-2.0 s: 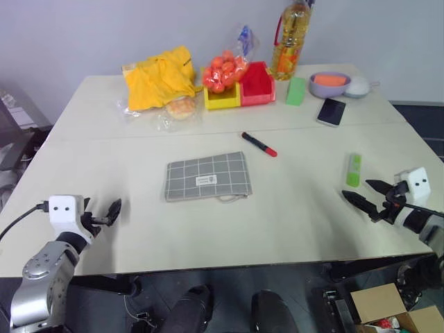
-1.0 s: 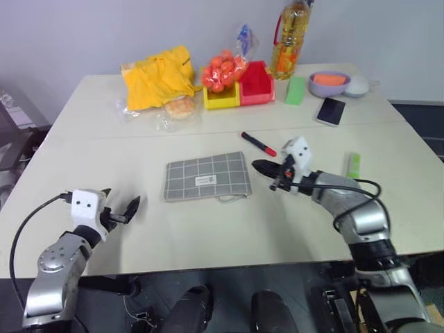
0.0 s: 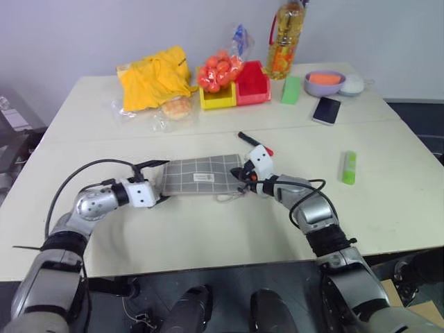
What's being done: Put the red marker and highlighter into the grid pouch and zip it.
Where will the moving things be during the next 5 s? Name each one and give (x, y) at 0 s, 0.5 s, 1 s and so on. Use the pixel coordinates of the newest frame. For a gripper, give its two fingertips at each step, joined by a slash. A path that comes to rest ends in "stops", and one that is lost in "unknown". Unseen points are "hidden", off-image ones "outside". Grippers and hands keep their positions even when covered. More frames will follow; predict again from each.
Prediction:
gray grid pouch: (203, 175) (202, 170) (201, 164) (213, 154) (218, 157) (223, 161) (208, 156) (193, 151) (195, 150) (209, 149) (212, 150)
red and black marker: (255, 144) (255, 144) (255, 144) (255, 144) (255, 144) (255, 144) (255, 144) (255, 144) (256, 137) (250, 148) (250, 154)
left gripper: (170, 161)/(171, 196) (178, 167)/(176, 189) (178, 172)/(177, 181) (188, 167)/(189, 174) (194, 169)/(194, 177) (200, 170)/(201, 176) (189, 168)/(191, 174) (177, 166)/(181, 172) (180, 163)/(183, 169) (190, 161)/(193, 167) (192, 160)/(195, 167)
right gripper: (231, 173)/(230, 170) (237, 165)/(247, 156) (246, 154)/(268, 139) (237, 164)/(254, 156) (234, 166)/(237, 163) (203, 181)/(205, 179) (229, 168)/(234, 164) (255, 155)/(262, 149) (264, 151)/(271, 145) (262, 162)/(268, 154) (263, 166)/(269, 159)

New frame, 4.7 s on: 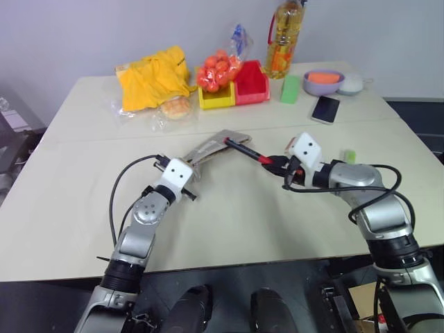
gray grid pouch: (212, 149) (212, 150) (212, 151) (212, 151) (220, 156) (231, 163) (233, 162) (233, 160) (235, 158) (238, 159) (242, 163)
red and black marker: (249, 151) (251, 155) (253, 159) (250, 162) (247, 165) (242, 168) (238, 165) (238, 163) (239, 161) (241, 161) (249, 166)
green highlighter: (349, 167) (349, 167) (349, 167) (349, 167) (349, 167) (349, 167) (350, 168) (348, 165) (317, 159) (276, 163) (272, 173)
left gripper: (192, 160)/(195, 166) (192, 160)/(195, 167) (192, 160)/(195, 167) (193, 161)/(195, 168) (200, 164)/(201, 171) (210, 169)/(209, 176) (212, 170)/(211, 176) (214, 167)/(213, 174) (214, 165)/(213, 171) (214, 163)/(213, 169) (218, 166)/(217, 173)
right gripper: (262, 164)/(268, 157) (263, 168)/(269, 160) (265, 171)/(271, 163) (264, 173)/(269, 165) (262, 174)/(266, 165) (264, 175)/(269, 158) (297, 174)/(311, 150) (339, 167)/(354, 156) (313, 168)/(323, 161) (276, 174)/(283, 162) (273, 181)/(279, 169)

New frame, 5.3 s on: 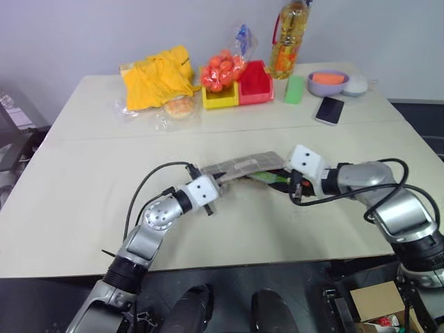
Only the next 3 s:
gray grid pouch: (245, 169) (245, 169) (251, 139) (257, 144) (257, 139) (250, 135) (237, 154)
red and black marker: (253, 171) (254, 166) (259, 136) (265, 140) (264, 136) hidden hidden
green highlighter: (266, 178) (260, 176) (254, 139) (258, 142) hidden hidden hidden
left gripper: (226, 173)/(223, 180) (227, 173)/(224, 182) (226, 152)/(228, 157) (230, 152)/(232, 157) (230, 151)/(232, 156) (222, 150)/(224, 156) (213, 165)/(211, 171)
right gripper: (268, 185)/(271, 171) (254, 189)/(267, 159) (240, 187)/(253, 158) (224, 171)/(243, 155) (237, 160)/(241, 157) (262, 146)/(265, 144) (290, 150)/(292, 148)

